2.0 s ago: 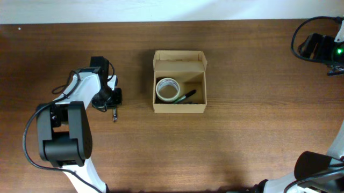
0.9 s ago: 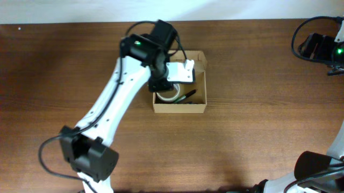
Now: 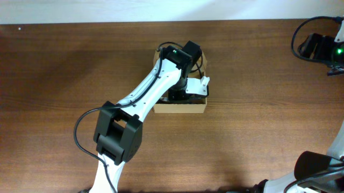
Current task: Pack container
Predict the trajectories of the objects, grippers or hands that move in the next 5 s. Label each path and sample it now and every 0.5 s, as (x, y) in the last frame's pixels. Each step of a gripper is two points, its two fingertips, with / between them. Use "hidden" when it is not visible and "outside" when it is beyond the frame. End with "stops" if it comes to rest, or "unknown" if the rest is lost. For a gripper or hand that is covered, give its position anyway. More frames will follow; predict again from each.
cardboard box with hinged lid: (180, 82) (180, 82) (180, 82) (180, 82) (180, 82) (180, 82) (180, 81) (180, 81) (180, 81) (179, 90) (180, 90)
robot's left gripper: (182, 99)/(182, 100) (178, 91)/(180, 103) (117, 37)/(132, 48) (113, 52)/(113, 52) (135, 62)/(135, 62) (156, 65)/(156, 65) (161, 59)/(161, 59) (161, 36)/(161, 36) (163, 50)/(163, 50) (151, 59)/(151, 59) (156, 74)/(156, 74)
robot's right gripper: (300, 49)/(329, 57) (300, 49)/(329, 57) (298, 36)/(325, 43) (274, 49)/(274, 49) (231, 68)/(231, 68) (206, 69)/(206, 69) (203, 65)/(203, 65) (205, 55)/(205, 55) (199, 59)/(199, 59) (191, 67)/(191, 67) (194, 71)/(194, 71)

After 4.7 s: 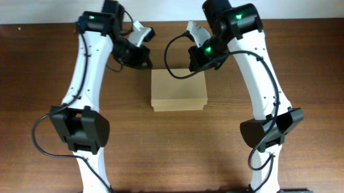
robot's left gripper: (153, 67)/(153, 67) (152, 71)/(152, 71) (146, 77)/(146, 78) (151, 88)/(151, 88) (154, 94)/(155, 94) (155, 92)/(156, 92) (104, 38)/(119, 43) (68, 81)/(87, 84) (81, 109)/(109, 110) (82, 109)/(113, 110) (82, 109)/(113, 110)
robot's right gripper: (191, 71)/(192, 71) (195, 70)/(195, 70) (219, 74)/(219, 74) (202, 88)/(202, 88) (200, 96)/(200, 96) (202, 96)/(202, 96) (237, 47)/(238, 47) (267, 105)/(269, 104) (277, 146)/(299, 146) (268, 142)/(306, 142) (268, 142)/(306, 142)

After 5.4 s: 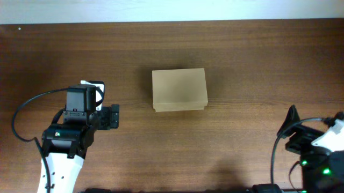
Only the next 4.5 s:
robot's left gripper: (83, 109)/(113, 110) (83, 109)/(114, 110) (83, 109)/(114, 110) (83, 109)/(114, 110) (72, 103)/(106, 101) (48, 112)/(84, 103) (58, 118)/(91, 109) (70, 125)/(100, 117) stops
robot's right gripper: (292, 107)/(329, 119) (265, 123)/(293, 133) (261, 125)/(287, 134) stops

